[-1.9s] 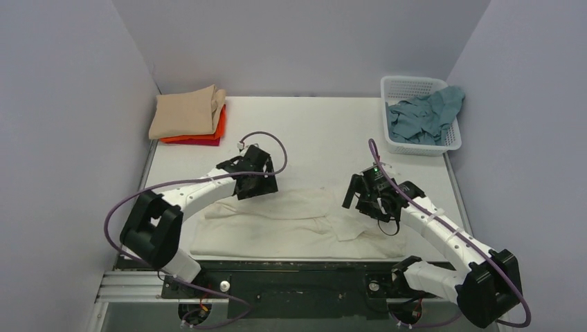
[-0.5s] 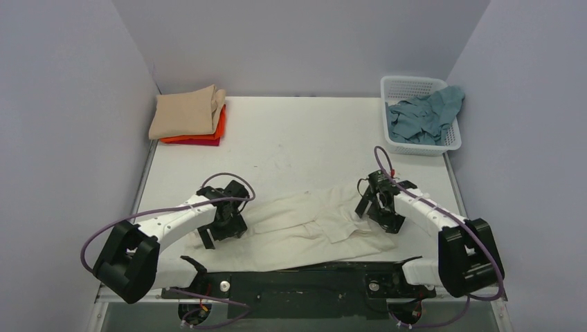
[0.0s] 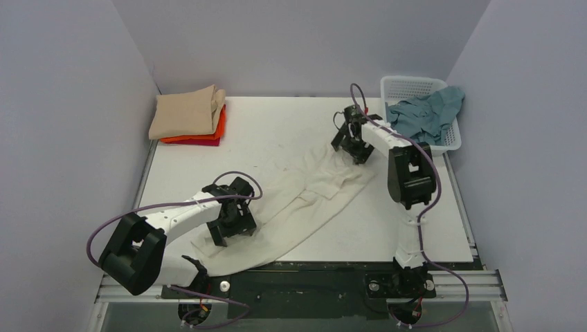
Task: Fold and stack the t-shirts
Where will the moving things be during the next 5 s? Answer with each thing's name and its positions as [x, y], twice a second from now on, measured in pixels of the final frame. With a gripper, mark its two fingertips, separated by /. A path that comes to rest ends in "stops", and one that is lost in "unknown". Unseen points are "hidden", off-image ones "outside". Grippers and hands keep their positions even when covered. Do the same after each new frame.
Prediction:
cream white t-shirt: [285, 212] [288, 191] [288, 191] [287, 192] [295, 184] [299, 175] stops
robot's left gripper: [226, 245]/[250, 235] [269, 246]/[295, 245] [253, 221]/[278, 218] [254, 230]/[278, 230] [282, 226]/[305, 222] [289, 217]/[314, 216] [231, 234]/[256, 226] [230, 242]/[255, 233] [231, 241]/[256, 233] [234, 244]/[260, 238] [258, 245]/[284, 244]
robot's right gripper: [337, 150]/[354, 160] [302, 101]/[319, 111] [313, 109]/[336, 117] [296, 178]/[318, 182] [292, 140]/[310, 146] [311, 132]/[332, 137] [288, 202]/[312, 198] [286, 215]/[309, 210] [303, 227]/[327, 223] [323, 237]/[348, 234] [306, 227]/[331, 226]

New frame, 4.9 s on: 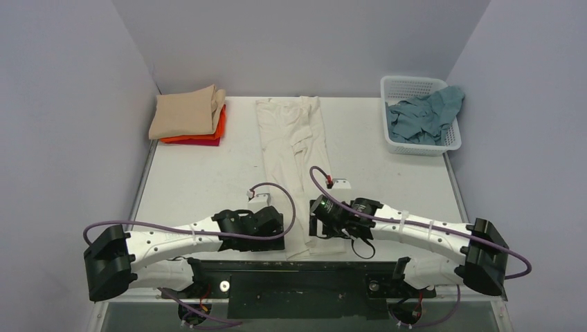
cream white t-shirt: [299, 175] [299, 175] [299, 175] [299, 175] [298, 179] [297, 191] [295, 173] [293, 164] [293, 160] stops
robot's left gripper: [257, 245]/[283, 244] [254, 246]/[280, 244] [258, 246]/[284, 245] [281, 251]/[295, 251] [280, 256]/[280, 256] [275, 271]/[275, 271] [270, 224]/[270, 224] [268, 182]/[268, 182] [267, 166]/[267, 166] [263, 169]/[266, 169] [247, 171]/[268, 164]
robot's right gripper: [310, 227]/[335, 227] [308, 232]/[331, 230] [335, 233]/[360, 235] [332, 241]/[345, 244] [338, 247]/[338, 247] [333, 259]/[333, 259] [330, 214]/[330, 214] [326, 171]/[326, 171] [320, 155]/[320, 155] [316, 156]/[317, 156] [316, 157]/[337, 164]

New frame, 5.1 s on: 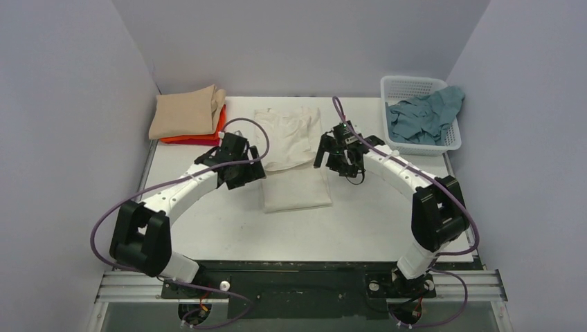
cream white t-shirt: [293, 160] [293, 160] [293, 160] [292, 160] [292, 160] [291, 165] [291, 172] [291, 169] [293, 163] stops
robot's left gripper: [244, 183]/[265, 176] [243, 209]/[265, 201] [243, 212]/[264, 203] [257, 216]/[272, 210] [269, 211]/[269, 211] [264, 217]/[264, 217] [262, 232]/[262, 232] [260, 180]/[260, 180] [257, 149]/[257, 149] [260, 136]/[260, 136] [253, 140]/[270, 133]
robot's right gripper: [315, 165]/[336, 171] [279, 165]/[300, 167] [288, 131]/[308, 136] [326, 194]/[342, 200] [324, 203]/[326, 204] [322, 208]/[322, 208] [321, 229]/[321, 229] [324, 175]/[324, 175] [321, 144]/[321, 144] [318, 128]/[318, 128] [311, 120]/[326, 129]

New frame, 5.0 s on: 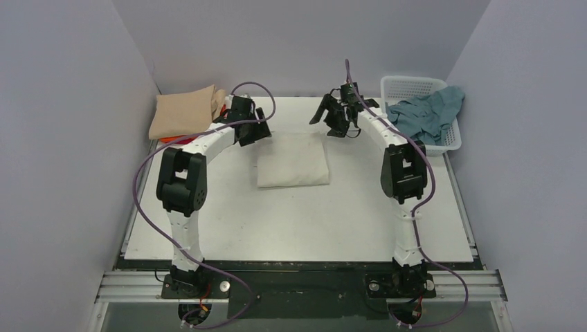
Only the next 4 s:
cream white t-shirt: [293, 160] [293, 160] [293, 160] [291, 158] [268, 144] [230, 109] [212, 95] [203, 91] [202, 97]
robot's left gripper: [253, 140]/[270, 133] [251, 149]/[270, 141] [255, 159]/[273, 153] [273, 154]/[274, 154] [243, 122]/[243, 122] [212, 82]/[212, 82] [199, 71]/[200, 71] [185, 68]/[185, 68] [175, 82]/[177, 82]
robot's right gripper: [311, 121]/[326, 130] [317, 140]/[335, 150] [334, 164]/[355, 174] [353, 168]/[375, 178] [361, 173]/[384, 181] [365, 173]/[388, 182] [365, 175]/[389, 184] [364, 178]/[387, 187] [365, 180]/[388, 190]

